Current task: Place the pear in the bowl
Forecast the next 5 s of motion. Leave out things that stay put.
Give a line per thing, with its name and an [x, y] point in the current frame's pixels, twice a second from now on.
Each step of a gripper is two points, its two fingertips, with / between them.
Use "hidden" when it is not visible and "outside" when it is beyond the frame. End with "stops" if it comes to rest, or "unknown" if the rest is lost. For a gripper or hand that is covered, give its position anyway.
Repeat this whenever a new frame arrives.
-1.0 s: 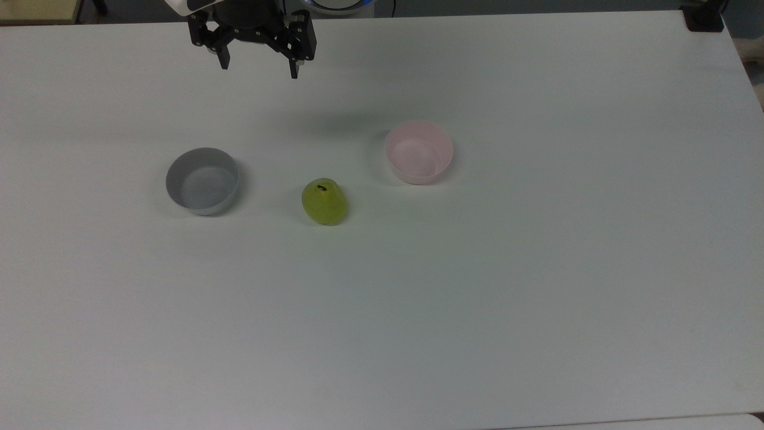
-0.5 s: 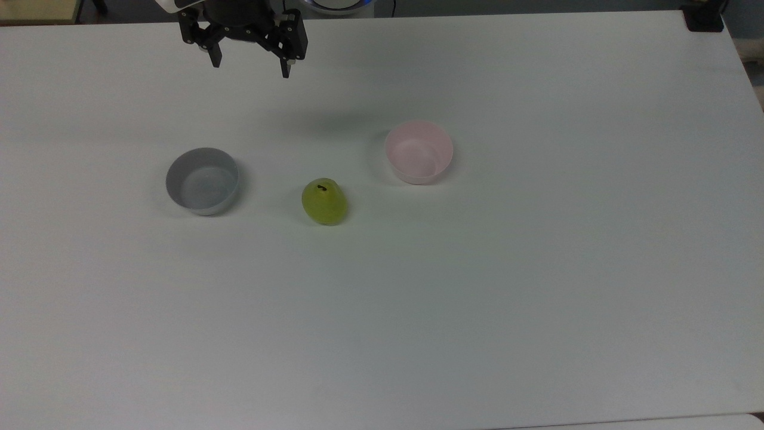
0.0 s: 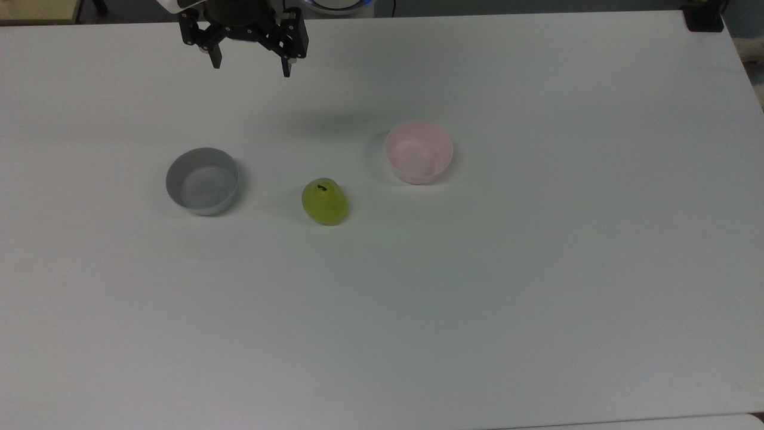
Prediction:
green pear: [325, 202] [325, 202] [325, 202] [325, 202] [324, 203] [318, 200] [324, 160] [391, 135] [432, 133] [431, 148] [423, 155]
gripper: [222, 66]/[285, 74] [243, 103]/[306, 106] [285, 159]/[342, 155] [304, 195]/[355, 185] [301, 197]/[345, 185] [299, 199]/[334, 189] [282, 149]/[323, 140] [380, 134]/[418, 122] [415, 130]/[449, 116] [414, 150]/[445, 137] [403, 153]/[438, 139]

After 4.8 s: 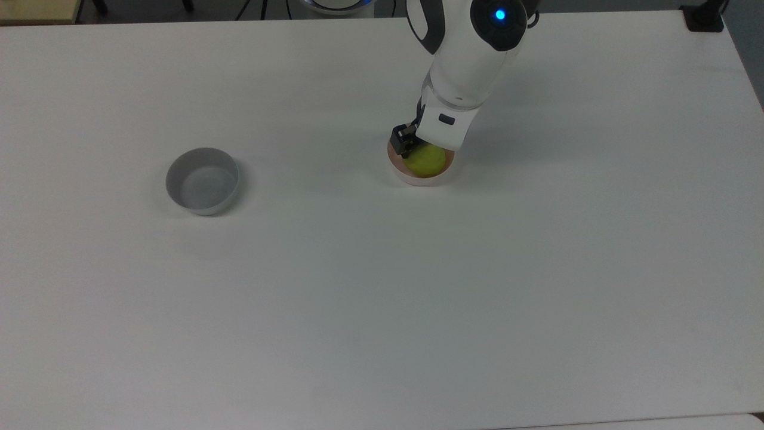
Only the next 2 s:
gripper: [407, 153]/[437, 140] [398, 152]/[442, 135] [366, 115]/[421, 107] [273, 73]/[337, 78] [226, 66]/[288, 78]

